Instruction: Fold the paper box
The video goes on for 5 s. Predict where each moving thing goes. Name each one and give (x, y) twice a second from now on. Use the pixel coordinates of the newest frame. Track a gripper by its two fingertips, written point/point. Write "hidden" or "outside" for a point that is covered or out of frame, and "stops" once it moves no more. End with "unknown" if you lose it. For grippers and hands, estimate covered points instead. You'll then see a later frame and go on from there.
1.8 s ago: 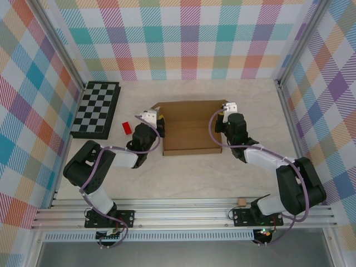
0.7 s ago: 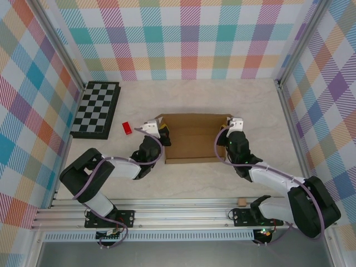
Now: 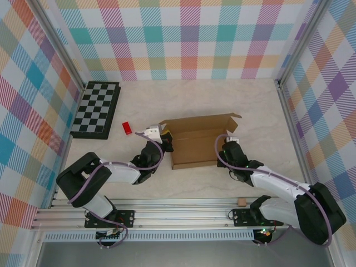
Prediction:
brown cardboard box: (200, 141) (201, 141) (201, 141) (201, 142) (201, 146) (201, 148) (204, 146) (202, 151) (203, 139) stops
robot's left gripper: (168, 132)/(169, 132) (168, 133)/(168, 133) (168, 133)/(169, 133) (169, 133)/(169, 133) (170, 135)/(170, 135) (170, 136)/(171, 136) (172, 134)/(173, 134) (174, 134)/(174, 134) (178, 151)/(187, 156) (157, 136)/(168, 141) (180, 100)/(191, 101)
robot's right gripper: (222, 154)/(223, 154) (231, 136)/(238, 136) (236, 86)/(246, 85) (226, 114)/(239, 117) (222, 126)/(233, 131) (219, 126)/(231, 132) (221, 121)/(231, 127) (224, 133)/(234, 138) (224, 147)/(234, 151) (226, 145)/(237, 148) (227, 147)/(238, 153)

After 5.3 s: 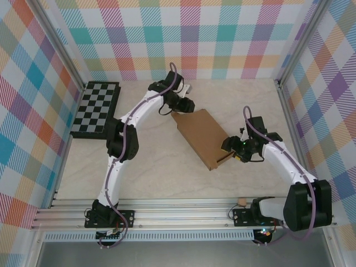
robot's left gripper: (186, 109)/(192, 110) (173, 131)/(180, 132) (167, 129)/(175, 129) (160, 129)/(170, 129) (157, 137)/(173, 137) (165, 140)/(180, 140) (169, 143)/(182, 142) (171, 148)/(181, 147) (169, 147)/(181, 148) (168, 146)/(180, 148) (163, 143)/(176, 144)
robot's right gripper: (223, 149)/(233, 155) (222, 151)/(233, 156) (222, 142)/(233, 147) (220, 133)/(231, 135) (219, 142)/(233, 145) (214, 150)/(226, 155) (211, 151)/(222, 156) (213, 150)/(225, 155) (213, 150)/(226, 154) (217, 151)/(230, 153) (219, 151)/(231, 153)

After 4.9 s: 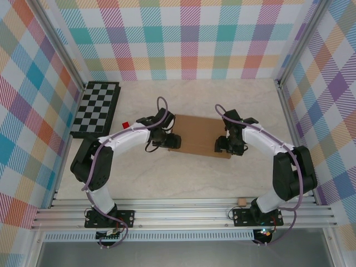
robot's right gripper: (219, 151)/(231, 153) (219, 154)/(227, 156) (217, 153)/(230, 156) (216, 148)/(226, 151) (219, 145)/(229, 148) (217, 147)/(229, 149) (215, 147)/(225, 150) (215, 144)/(225, 146) (216, 142)/(226, 145) (216, 141)/(225, 145) (216, 144)/(226, 150)

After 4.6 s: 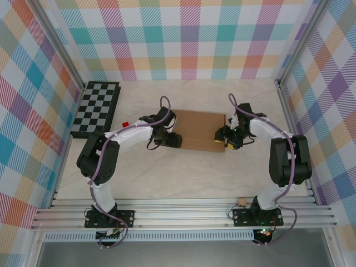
robot's left gripper: (166, 143)/(178, 144) (166, 142)/(178, 143) (166, 142)/(178, 143) (164, 141)/(177, 142) (163, 140)/(175, 143) (163, 140)/(176, 142) (160, 124)/(174, 126) (167, 130)/(180, 131) stops

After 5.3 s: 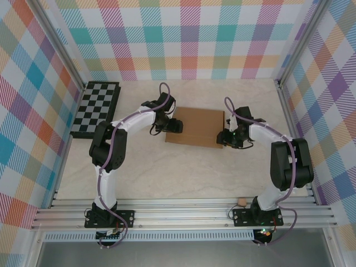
robot's right gripper: (218, 143)/(224, 145) (219, 145)/(224, 146) (219, 145)/(224, 146) (219, 146)/(223, 147) (221, 146)/(226, 147) (221, 148)/(227, 149) (217, 145)/(224, 147) (216, 143)/(222, 145) (216, 140)/(224, 142) (214, 139)/(221, 141) (215, 135)/(222, 138)

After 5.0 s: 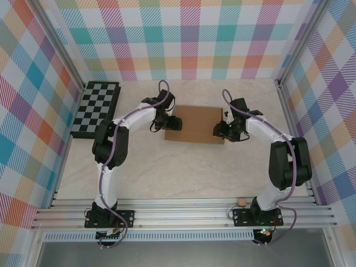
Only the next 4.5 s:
robot's right gripper: (215, 135)/(222, 138) (214, 138)/(223, 140) (213, 138)/(221, 140) (213, 137)/(221, 140) (214, 138)/(222, 140) (215, 138)/(223, 140) (216, 140)/(223, 142) (217, 142)/(222, 144) stops

